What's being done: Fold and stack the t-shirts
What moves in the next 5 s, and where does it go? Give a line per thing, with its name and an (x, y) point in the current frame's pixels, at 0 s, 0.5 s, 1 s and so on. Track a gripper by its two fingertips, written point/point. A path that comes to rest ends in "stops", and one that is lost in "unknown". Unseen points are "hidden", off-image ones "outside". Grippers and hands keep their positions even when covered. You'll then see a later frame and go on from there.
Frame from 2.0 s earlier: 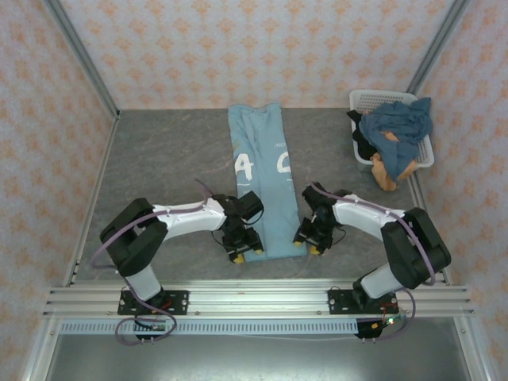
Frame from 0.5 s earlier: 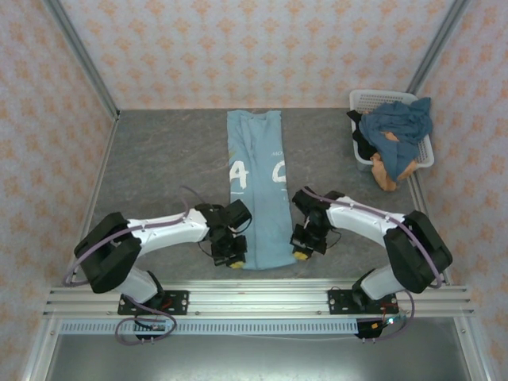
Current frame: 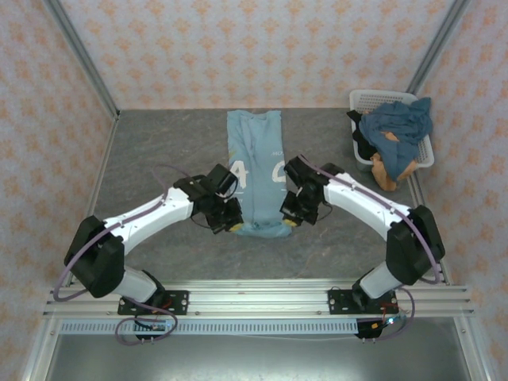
light blue printed t-shirt: (258, 174) (257, 167) (257, 161) stops
robot's left gripper: (241, 226)/(241, 226) (236, 190)/(237, 190) (240, 174)/(240, 174) (237, 166)/(237, 166) (236, 162)/(237, 162) (225, 166)/(236, 158) (232, 172)/(235, 170) (238, 158)/(240, 156) (222, 167)/(230, 161) (221, 218)/(232, 211) (228, 208)/(235, 201)
robot's right gripper: (285, 223)/(286, 223) (280, 179)/(280, 179) (277, 168)/(277, 168) (277, 162)/(278, 163) (276, 157)/(277, 157) (275, 152)/(286, 157) (281, 166)/(285, 168) (282, 180)/(285, 183) (280, 184)/(283, 186) (283, 201)/(285, 202) (287, 198)/(292, 201)

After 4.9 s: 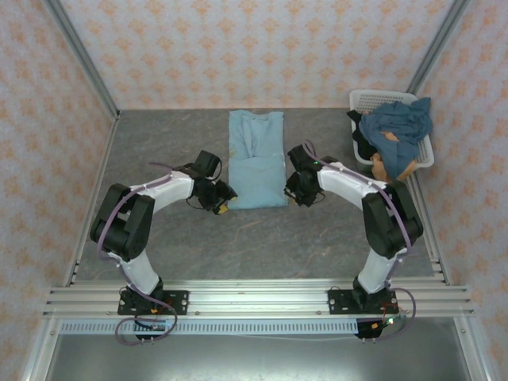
light blue printed t-shirt: (257, 160) (257, 160) (257, 160) (257, 160) (257, 161) (258, 161) (259, 161) (259, 166) (257, 184) (257, 198) (255, 199)
robot's left gripper: (228, 208)/(236, 201) (230, 209)/(237, 204) (228, 209)/(235, 204) (226, 211)/(234, 206) (229, 210)/(236, 205) (232, 211)/(238, 207) (229, 212)/(237, 208) (238, 205)/(238, 204) (234, 227)/(235, 227) (235, 242)/(236, 242) (229, 207)/(229, 207)
robot's right gripper: (287, 198)/(291, 200) (284, 201)/(293, 207) (279, 199)/(288, 205) (277, 202)/(287, 207) (282, 205)/(283, 205) (282, 205)/(282, 205) (282, 207)/(282, 207) (283, 209)/(284, 209) (286, 228)/(286, 228) (292, 240)/(292, 240) (282, 206)/(282, 206)

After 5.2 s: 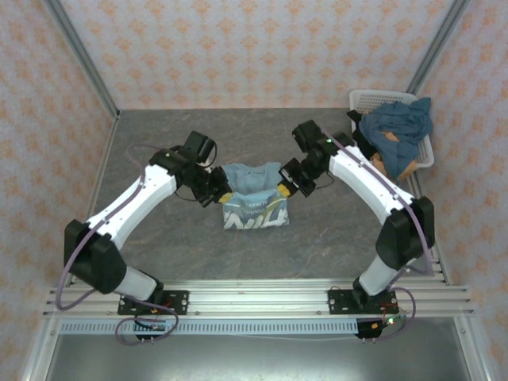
light blue printed t-shirt: (254, 197) (253, 190) (252, 185) (252, 185) (252, 185) (252, 185) (252, 185) (221, 172) (167, 140) stops
robot's left gripper: (230, 197)/(230, 196) (225, 169)/(226, 169) (219, 165)/(227, 159) (216, 193)/(227, 182) (231, 216)/(238, 199) (234, 209)/(239, 199) (235, 206)/(236, 205) (198, 185)/(199, 185) (142, 149)/(147, 142) (164, 117)/(173, 109) (178, 154)/(192, 151)
robot's right gripper: (278, 192)/(278, 192) (268, 158)/(268, 158) (263, 152)/(272, 160) (285, 160)/(294, 166) (285, 187)/(294, 194) (284, 187)/(294, 194) (286, 186)/(295, 192) (287, 185)/(296, 192) (287, 186)/(296, 193) (287, 190)/(296, 196) (288, 190)/(297, 197)

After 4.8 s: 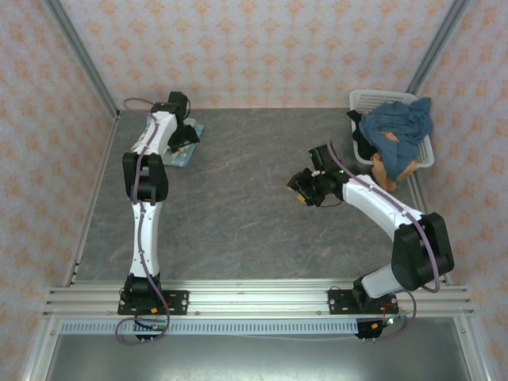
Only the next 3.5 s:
light blue printed t-shirt: (166, 141) (167, 142) (154, 135) stops
robot's left gripper: (181, 149)/(194, 144) (181, 155)/(188, 155) (173, 140)/(175, 138) (165, 137)/(187, 123) (136, 165)/(163, 148) (136, 198)/(166, 192) (150, 178)/(178, 175) (151, 181)/(178, 177)
robot's right gripper: (287, 189)/(296, 196) (288, 191)/(297, 197) (291, 196)/(300, 203) (290, 187)/(308, 199) (336, 151)/(366, 164) (348, 196)/(379, 200) (345, 179)/(373, 182) (347, 175)/(375, 179)

